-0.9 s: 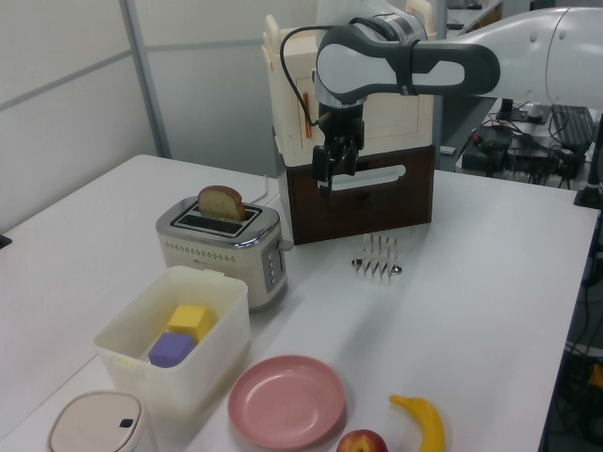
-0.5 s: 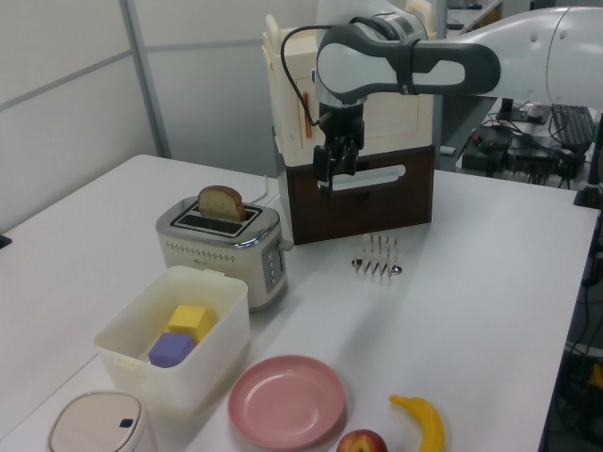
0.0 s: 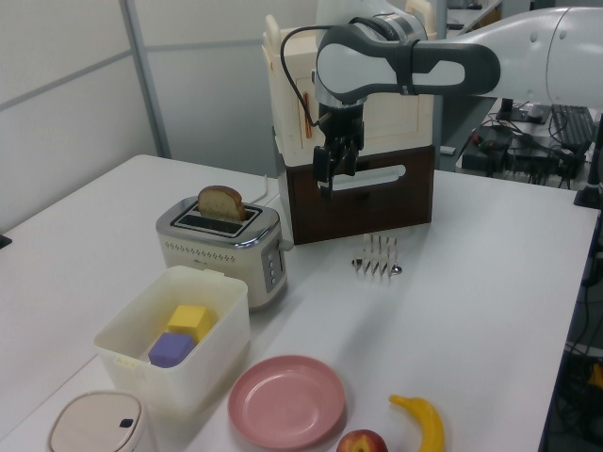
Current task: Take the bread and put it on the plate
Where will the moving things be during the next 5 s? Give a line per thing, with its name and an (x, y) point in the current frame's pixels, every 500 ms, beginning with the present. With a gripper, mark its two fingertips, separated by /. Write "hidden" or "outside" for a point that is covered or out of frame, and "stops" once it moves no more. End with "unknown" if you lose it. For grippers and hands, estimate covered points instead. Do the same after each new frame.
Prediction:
slice of bread: (222, 220) (222, 220) (222, 220) (222, 220) (222, 220) (222, 220) (222, 220) (222, 220) (221, 216) (211, 181) (205, 129)
gripper: (349, 175)/(327, 195) (343, 174)/(321, 195) (320, 170)/(295, 188) (295, 168)/(263, 180) (267, 177)/(235, 190) (257, 184)/(226, 197) (247, 190)/(230, 198) (238, 198)/(229, 203) (233, 196)/(230, 198) (228, 177)/(225, 178) (224, 110)/(221, 110)

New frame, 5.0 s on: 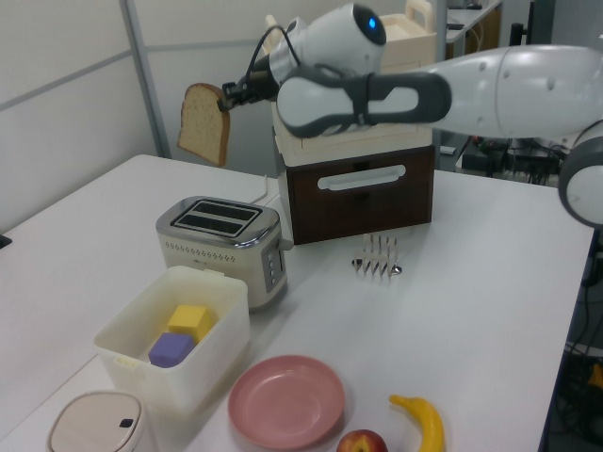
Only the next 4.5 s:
slice of bread: (204, 124) (240, 164) (281, 219) (293, 278) (298, 319) (306, 338) (307, 352) (303, 367) (297, 376) (296, 377)
gripper: (224, 108)/(221, 108) (254, 139)/(251, 139) (295, 186)/(293, 187) (289, 244)/(287, 245) (291, 286)/(289, 288) (292, 298)/(290, 301) (294, 318)/(292, 321) (289, 329)/(287, 335) (292, 313)/(278, 344) (293, 300)/(277, 331)

